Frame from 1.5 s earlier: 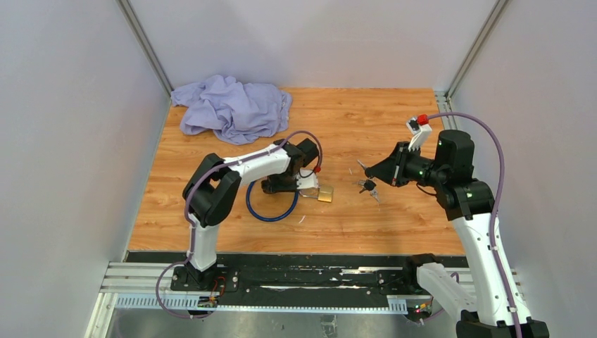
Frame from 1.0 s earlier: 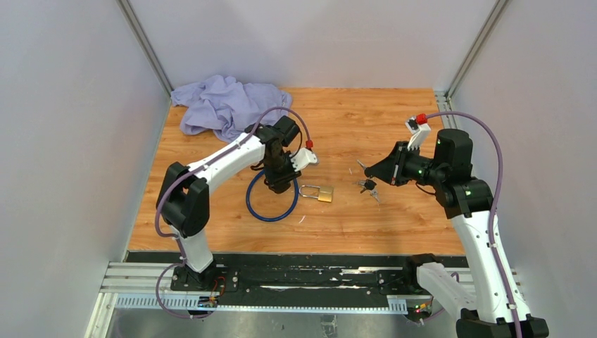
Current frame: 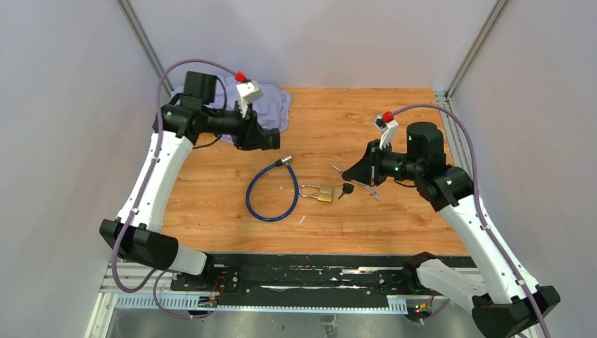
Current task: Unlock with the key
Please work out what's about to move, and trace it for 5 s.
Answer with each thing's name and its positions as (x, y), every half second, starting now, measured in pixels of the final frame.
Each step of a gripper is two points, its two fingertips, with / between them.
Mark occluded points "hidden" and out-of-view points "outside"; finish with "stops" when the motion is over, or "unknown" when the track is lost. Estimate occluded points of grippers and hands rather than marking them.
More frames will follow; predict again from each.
black padlock: (270, 139) (276, 156) (282, 173) (283, 170) (284, 170) (284, 170) (287, 171) (289, 173) (291, 175) stops
bunch of black-headed keys: (345, 182) (341, 188) (337, 195) (337, 197) (323, 187) (321, 184) (318, 183) (318, 182) (319, 185) stops
robot's left gripper: (270, 139)/(273, 145) (292, 140)/(292, 143) (285, 184)/(279, 192) (283, 169)/(279, 175) (284, 170)/(280, 175) (285, 170)/(282, 175) (288, 172)/(284, 177) (288, 174)/(285, 179) (291, 176)/(288, 180) (295, 175)/(292, 179) (296, 175)/(293, 179)
robot's right gripper: (345, 173)/(346, 173) (337, 173)/(337, 172) (335, 188)/(335, 187) (332, 189)/(332, 188) (320, 179)/(320, 178) stops

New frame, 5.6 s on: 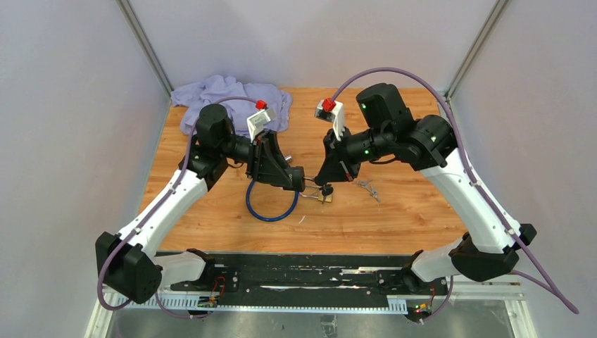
black padlock: (295, 178) (295, 181) (294, 189) (293, 193) (292, 191) (288, 190) (290, 190) (295, 187) (296, 185) stops
bunch of black-headed keys: (323, 187) (322, 190) (323, 196) (322, 201) (319, 201) (316, 197) (319, 199) (324, 198) (325, 197) (325, 197) (321, 194)
robot's left gripper: (296, 179)/(293, 183) (296, 181)/(293, 185) (295, 188)/(295, 195) (293, 191)/(292, 199) (293, 189)/(292, 197) (289, 189)/(288, 197) (291, 187)/(289, 196) (294, 185)/(293, 193) stops
robot's right gripper: (316, 180)/(316, 179) (315, 183)/(316, 182) (317, 192)/(317, 191) (314, 196)/(314, 195) (315, 194)/(315, 193) (309, 190)/(310, 189) (312, 190)/(312, 189) (318, 190)/(318, 188) (321, 188)/(322, 187) (320, 188)/(320, 187) (314, 185)/(315, 184)

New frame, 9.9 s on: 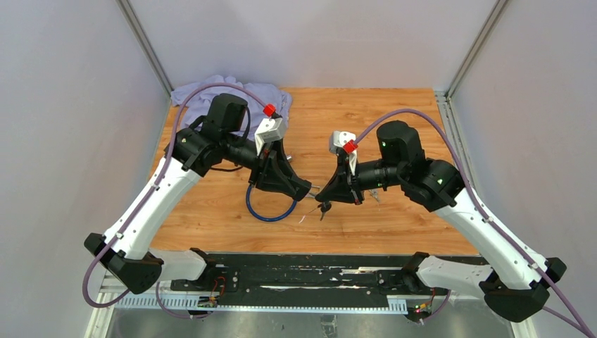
black padlock: (300, 188) (299, 186) (298, 179) (296, 169) (294, 164) (287, 173) (280, 150) (270, 158) (264, 189) (264, 193) (264, 194)
bunch of black-headed keys: (322, 204) (318, 204) (315, 197) (314, 185) (317, 182) (309, 218) (304, 256) (306, 263) (306, 263) (306, 263) hidden
robot's left gripper: (299, 186)/(297, 194) (299, 184)/(298, 191) (297, 183)/(295, 191) (293, 167)/(291, 173) (294, 158)/(292, 164) (292, 164)/(290, 170) (276, 149)/(273, 156) (283, 152)/(287, 158) (262, 188)/(264, 194) (266, 193)/(268, 199) (268, 180)/(274, 204)
robot's right gripper: (319, 194)/(319, 193) (316, 194)/(316, 193) (312, 192)/(312, 191) (311, 180)/(311, 179) (315, 170)/(315, 169) (324, 176)/(325, 175) (331, 178)/(332, 178) (334, 176)/(339, 171) (321, 238)/(328, 218) (319, 255)/(316, 232) (316, 258)/(309, 239)

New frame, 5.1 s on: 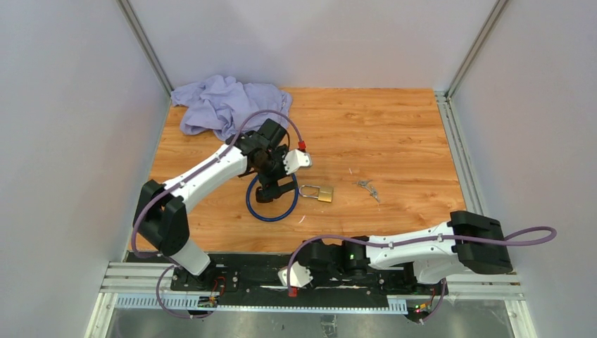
bunch of black-headed keys: hidden hidden hidden hidden (304, 220) (299, 217) (293, 214) (292, 213) (291, 208) stops
robot's left gripper: (273, 172)/(279, 197) (275, 161)/(281, 188) (270, 161)/(276, 188) (269, 160)/(275, 186) (264, 164)/(270, 193) (280, 191)/(278, 210) (281, 195)/(280, 209) (283, 191)/(283, 200) (283, 192)/(284, 202) stops
robot's right gripper: (314, 264)/(306, 247) (309, 259)/(304, 250) (304, 257)/(304, 257) (306, 238)/(305, 237) (307, 217)/(307, 216) (294, 214)/(295, 213) (292, 210)/(292, 209) (291, 209)/(291, 208) (294, 203)/(294, 202) stops

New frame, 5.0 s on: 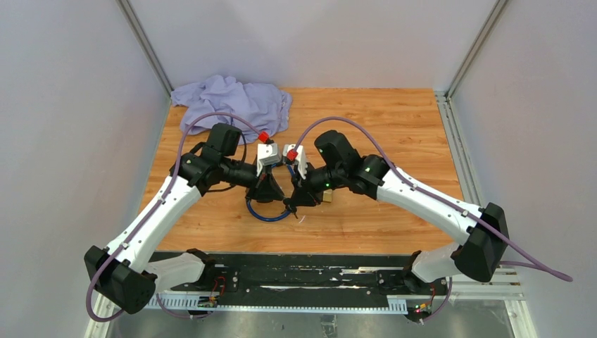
bunch of black-headed keys: (291, 205) (295, 198) (303, 184) (304, 180) (304, 178) (304, 178) (304, 178) (305, 179) (320, 187) (332, 193) (333, 194)
robot's left gripper: (283, 197)/(283, 197) (292, 183)/(292, 183) (297, 172)/(297, 172) (296, 169)/(296, 169) (296, 167)/(296, 167) (295, 167)/(296, 167) (295, 167)/(295, 167) (287, 154)/(293, 173) (262, 175)/(265, 201) (261, 180)/(264, 205) (262, 181)/(266, 200)
robot's right gripper: (290, 204)/(291, 201) (298, 189)/(302, 176) (304, 168)/(303, 161) (307, 169)/(304, 162) (305, 170)/(303, 166) (303, 166)/(301, 163) (301, 169)/(300, 166) (303, 168)/(303, 167) (323, 179)/(323, 179) (332, 187)/(332, 186) (333, 187)/(333, 187)

